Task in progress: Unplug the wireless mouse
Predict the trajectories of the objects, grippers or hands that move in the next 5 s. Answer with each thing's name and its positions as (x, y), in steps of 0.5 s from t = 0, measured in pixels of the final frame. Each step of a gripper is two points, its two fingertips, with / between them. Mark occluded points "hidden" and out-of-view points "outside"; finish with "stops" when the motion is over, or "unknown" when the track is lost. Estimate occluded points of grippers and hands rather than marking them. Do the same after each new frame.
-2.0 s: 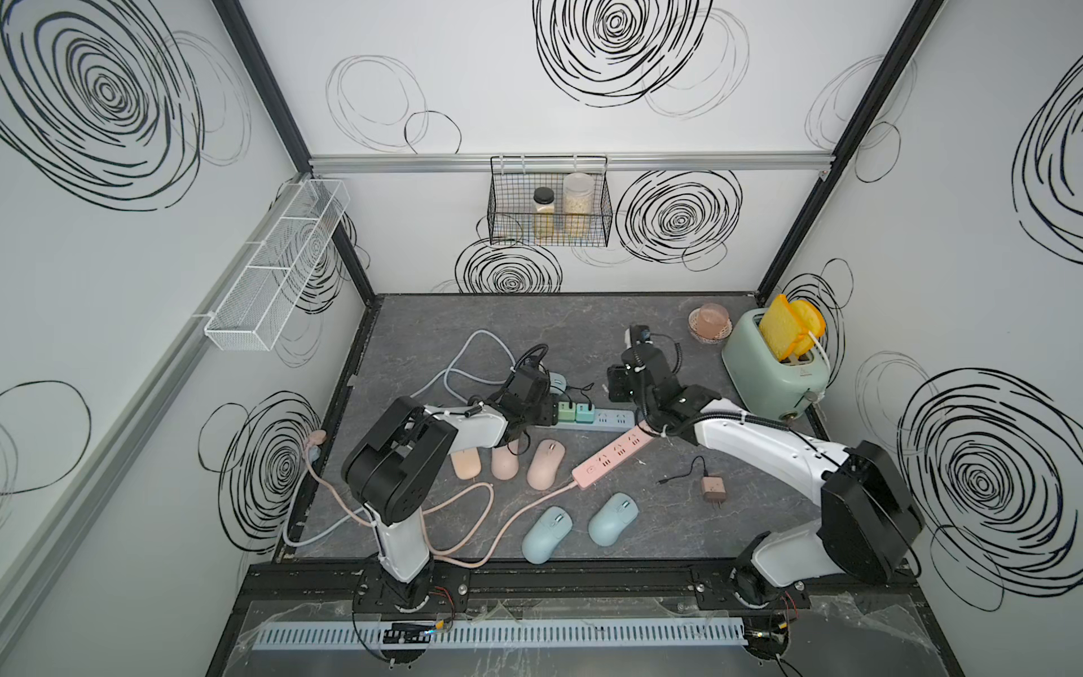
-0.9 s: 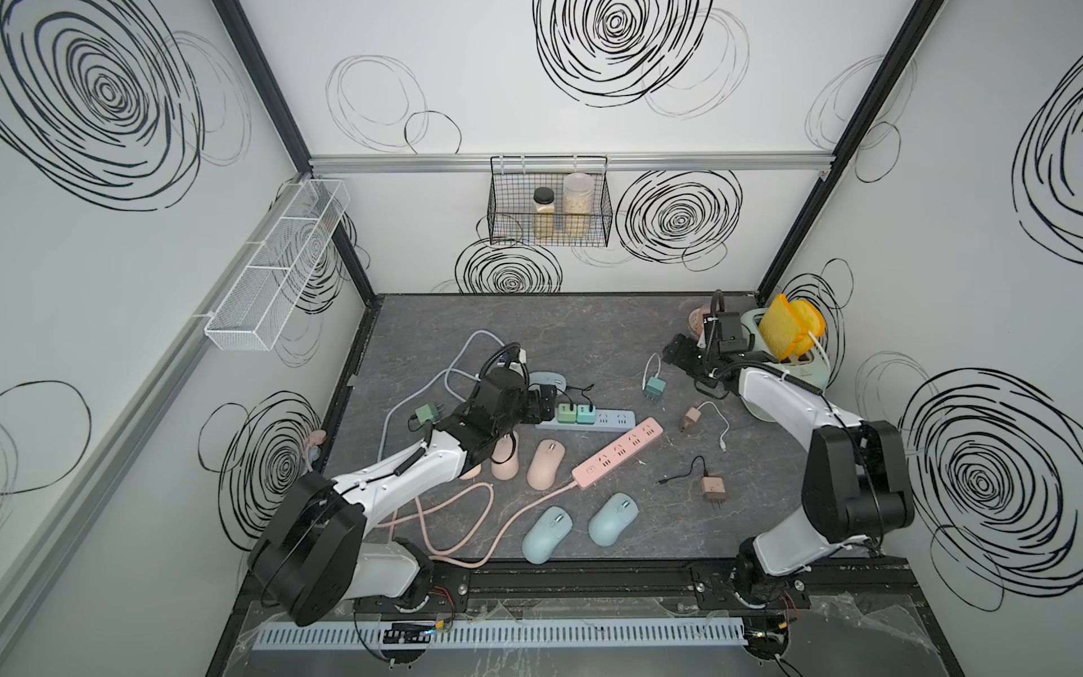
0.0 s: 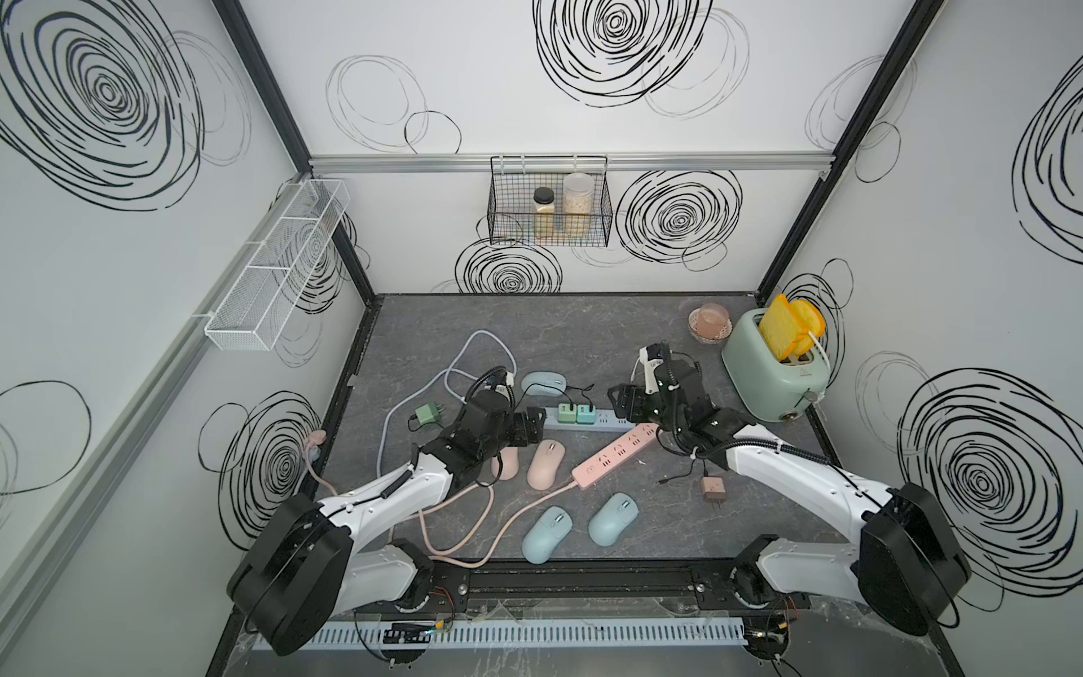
pink mouse: (504, 455) (496, 475) (496, 479) hidden (523, 457) (528, 454) (525, 454) (521, 456) (518, 460) hidden (504, 445)
robot's left gripper: (513, 415)/(545, 413) (501, 438)/(538, 437) (490, 451)/(528, 451) (497, 451)/(522, 452) (513, 450)/(537, 456) (517, 452)/(541, 459) (513, 454)/(537, 461) (510, 452)/(534, 458) (504, 460)/(528, 465) (481, 450)/(505, 446) (496, 440)/(518, 437)
robot's right gripper: (609, 392)/(637, 392) (611, 402)/(639, 402) (614, 404)/(641, 404) (612, 402)/(638, 403) (571, 418)/(595, 414) (535, 421)/(553, 420) (522, 426)/(529, 426) (523, 418)/(525, 418) (535, 378)/(536, 378) (520, 431)/(542, 429) (566, 411)/(590, 411)

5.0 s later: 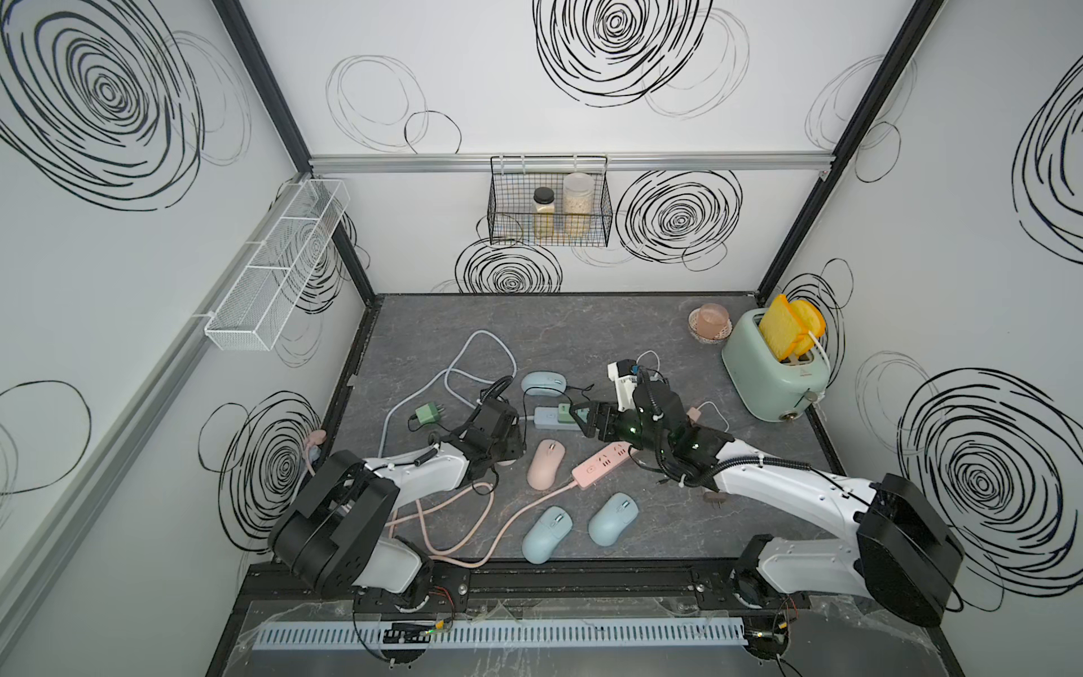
robot's left gripper: (495, 440)/(518, 437) (481, 435)/(520, 428) (542, 396)/(580, 406) (541, 384)/(577, 402) (552, 391)/(573, 419) (564, 373)/(581, 406) (565, 386)/(577, 420) (567, 398)/(577, 429) (572, 406)/(578, 427) (577, 408)/(581, 419) (568, 401)/(576, 426)
robot's right gripper: (569, 410)/(593, 411) (593, 403)/(619, 408) (611, 403)/(635, 408) (613, 404)/(638, 408) (605, 418)/(624, 419) (601, 421)/(621, 421) (601, 423)/(621, 423) (599, 420)/(618, 420) (599, 421)/(616, 422) (598, 425)/(611, 427) (600, 414)/(613, 416)

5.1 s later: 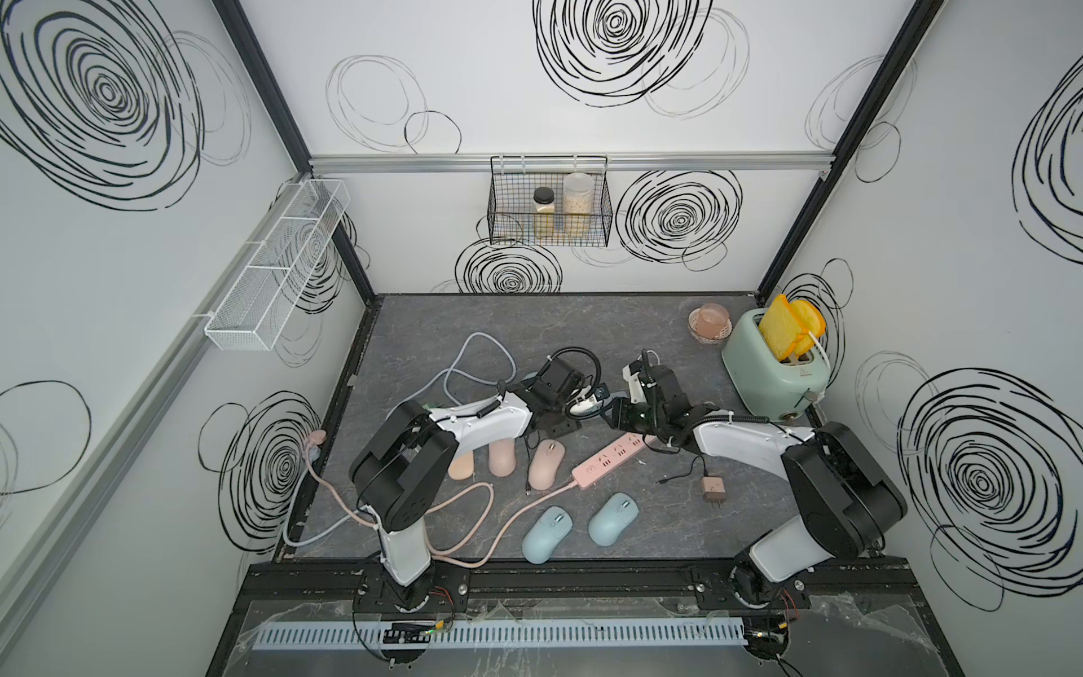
pink mouse: (501, 452) (501, 452) (501, 452) (501, 452) (500, 457) (499, 470) (501, 477) (503, 482) stops
robot's right gripper: (601, 412)/(613, 414) (597, 401)/(609, 403) (594, 402)/(606, 404) (593, 399)/(605, 401) (590, 396)/(603, 399) (588, 398)/(597, 400) (586, 403)/(594, 404) (588, 400)/(595, 401) (593, 399)/(600, 400) stops

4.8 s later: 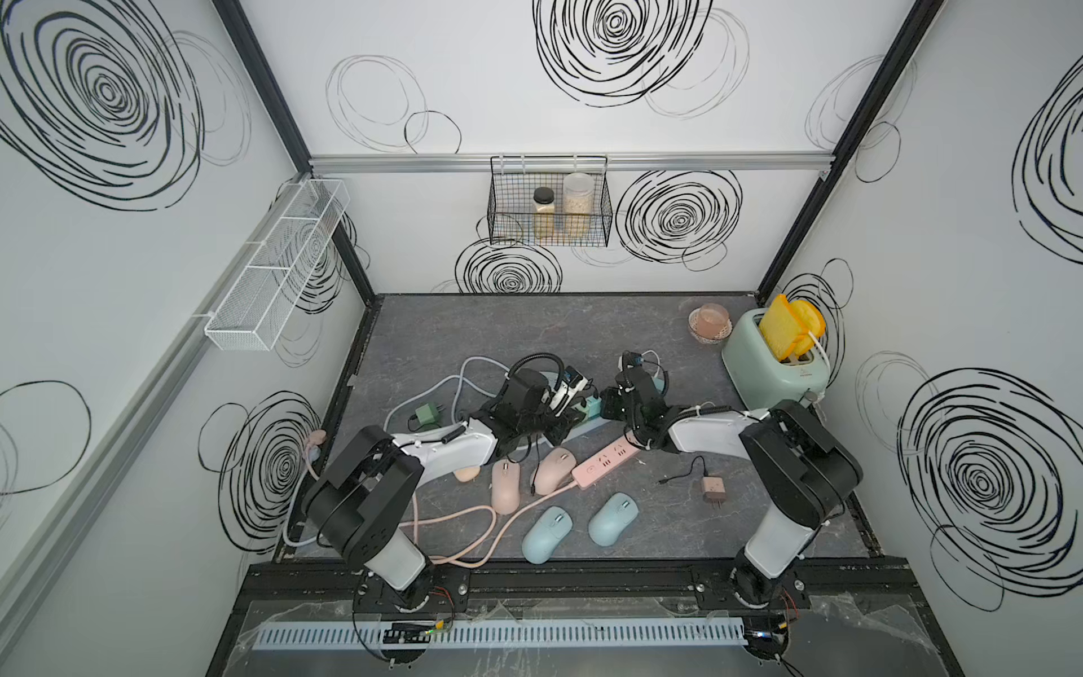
green charger: (580, 405) (551, 381) (522, 357) hidden (496, 405) (496, 405) (496, 405) (496, 405) (496, 405) (496, 405) hidden
robot's left gripper: (577, 409)/(585, 417) (591, 386)/(599, 395) (528, 344)/(537, 346) (503, 384)/(512, 381) (474, 388)/(503, 370) (466, 346)/(489, 331) (547, 390)/(573, 394) (547, 442)/(574, 449) (542, 441)/(569, 447) (542, 440)/(568, 446) (522, 408)/(554, 408)
robot's right gripper: (600, 399)/(609, 400) (595, 407)/(605, 408) (595, 408)/(606, 409) (597, 410)/(608, 411) (600, 407)/(620, 410) (612, 395)/(639, 400) (596, 407)/(623, 406) (583, 413)/(604, 410) (582, 418)/(608, 414) (576, 405)/(602, 401) (575, 397)/(603, 395)

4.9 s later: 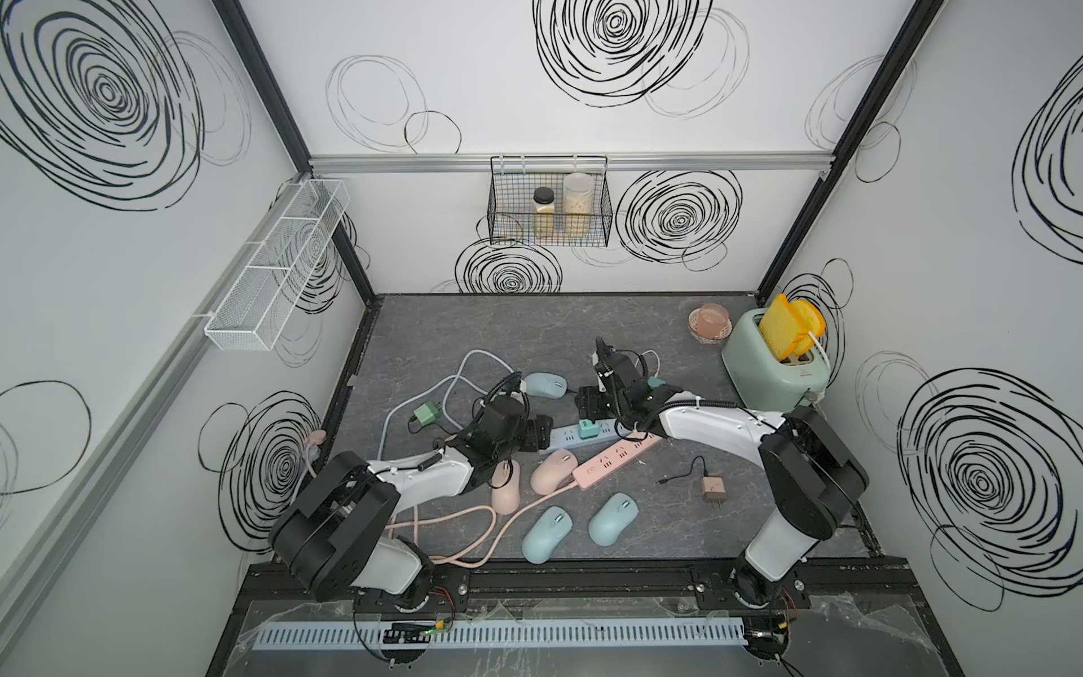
light blue wireless mouse: (543, 384) hidden hidden hidden (562, 379) (565, 383) (569, 389) stops
robot's left gripper: (523, 422)/(553, 423) (529, 370)/(565, 380) (527, 381)/(554, 408) (531, 369)/(555, 397) (533, 362)/(557, 386) (532, 372)/(561, 392) (532, 348)/(560, 362) (555, 367)/(576, 400) (555, 361)/(569, 396) (572, 361)/(578, 397) (566, 378)/(571, 413)
robot's right gripper: (576, 399)/(603, 397) (591, 390)/(618, 391) (605, 391)/(632, 393) (609, 387)/(636, 391) (609, 383)/(635, 387) (604, 375)/(631, 379) (606, 374)/(633, 378) (612, 380)/(638, 384) stops

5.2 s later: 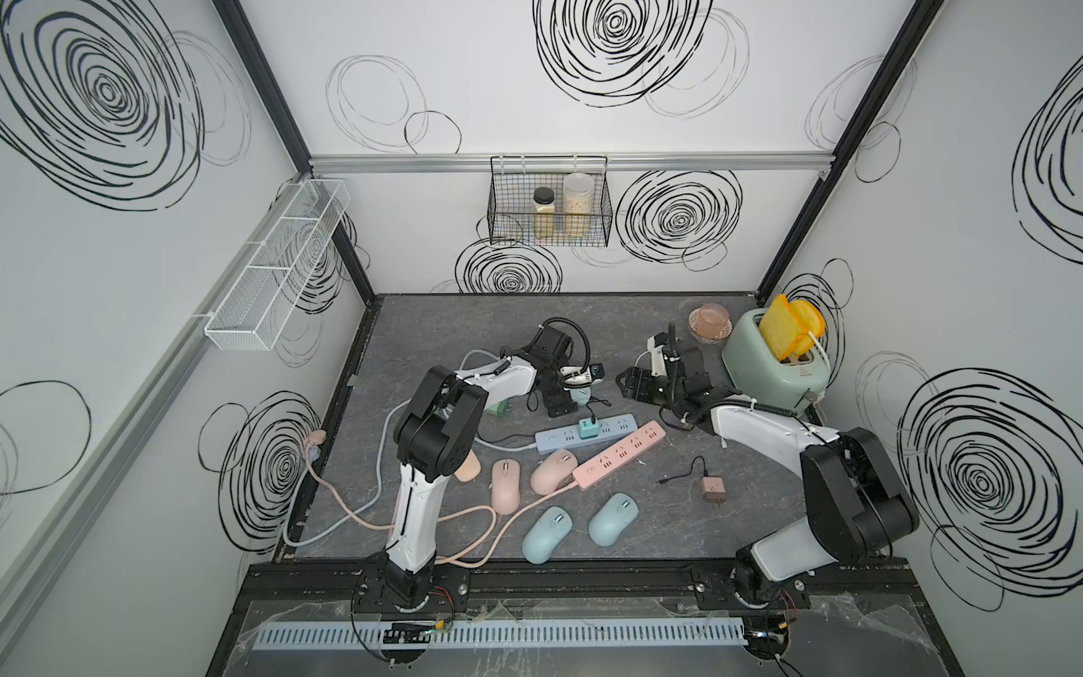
light blue wireless mouse: (575, 393) (574, 390) (573, 387) (571, 379) (570, 386) (570, 383) (567, 385) (555, 388) stops
robot's left gripper: (568, 374)/(574, 409) (568, 383)/(573, 403) (561, 380)/(570, 399) (552, 370)/(566, 387) (558, 383)/(573, 401) (559, 381)/(574, 398) (555, 388)/(571, 404) (542, 388)/(559, 403) (540, 382)/(558, 394) (537, 377)/(559, 390) (515, 347)/(553, 361)
robot's right gripper: (617, 378)/(641, 384) (618, 376)/(642, 381) (615, 374)/(639, 379) (593, 366)/(614, 369) (585, 370)/(599, 374) (587, 368)/(588, 368) (592, 373)/(593, 374) (589, 364)/(604, 375) (606, 350)/(631, 359) (624, 380)/(652, 387) (627, 382)/(659, 389)

